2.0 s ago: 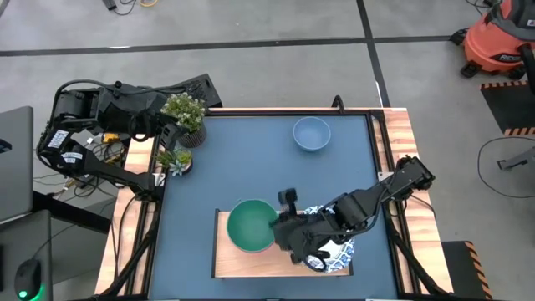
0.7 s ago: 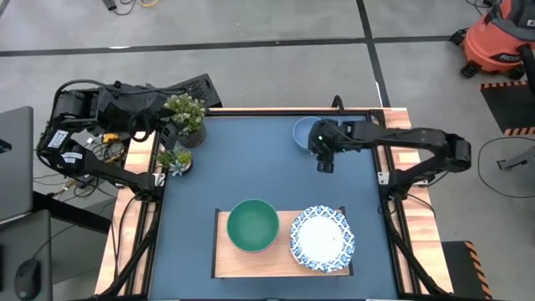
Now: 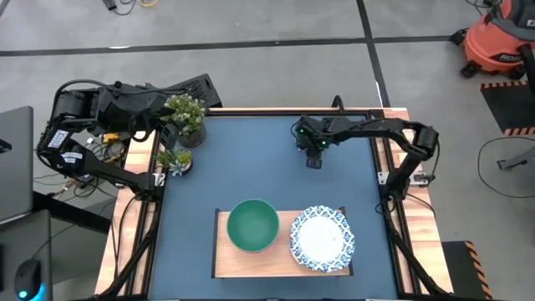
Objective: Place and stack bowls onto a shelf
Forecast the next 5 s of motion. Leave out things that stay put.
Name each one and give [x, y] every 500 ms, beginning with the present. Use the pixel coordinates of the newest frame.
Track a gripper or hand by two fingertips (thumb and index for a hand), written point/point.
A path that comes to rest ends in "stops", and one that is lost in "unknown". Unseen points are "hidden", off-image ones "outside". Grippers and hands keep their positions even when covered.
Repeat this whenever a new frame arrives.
blue bowl: [311, 134] [303, 120] [272, 162] [257, 206] [255, 218] [251, 219] stops
robot's left gripper: [177, 112]/[187, 123] [177, 112]/[187, 123] [179, 119]/[189, 129] stops
robot's right gripper: [308, 153]/[308, 146] [302, 139]/[302, 139] [278, 184]/[278, 184] [268, 233]/[268, 233] [274, 243]/[272, 240] [272, 238]/[266, 230] [275, 249]/[266, 236] [266, 224]/[265, 222] [264, 230]/[263, 227] [265, 226]/[265, 223] [264, 238]/[263, 235]

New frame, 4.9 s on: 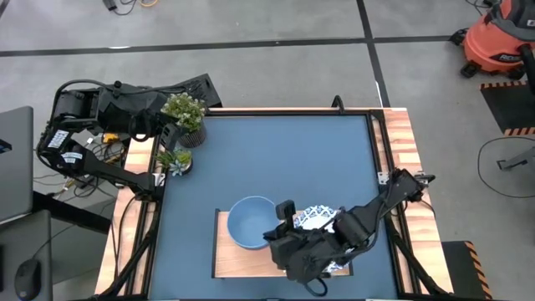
robot's left gripper: [180, 121]/[190, 130] [180, 121]/[190, 129] [183, 118]/[192, 126] [195, 113]/[195, 131] [181, 148]/[174, 164] [185, 172]/[177, 185] [200, 177]/[194, 190] [210, 180]/[206, 192] [211, 176]/[208, 187] stops
robot's right gripper: [264, 235]/[263, 232] [264, 240]/[264, 237] [296, 203]/[296, 199] [360, 144]/[359, 141] [372, 154]/[371, 151] [360, 169]/[359, 166] [338, 178]/[338, 176] [336, 173]/[336, 171] stops

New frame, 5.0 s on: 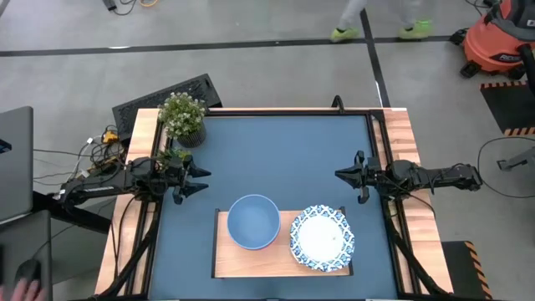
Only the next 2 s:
human hand: [2, 288]/[23, 279] [14, 275]/[37, 269] [17, 273]/[40, 267] stops

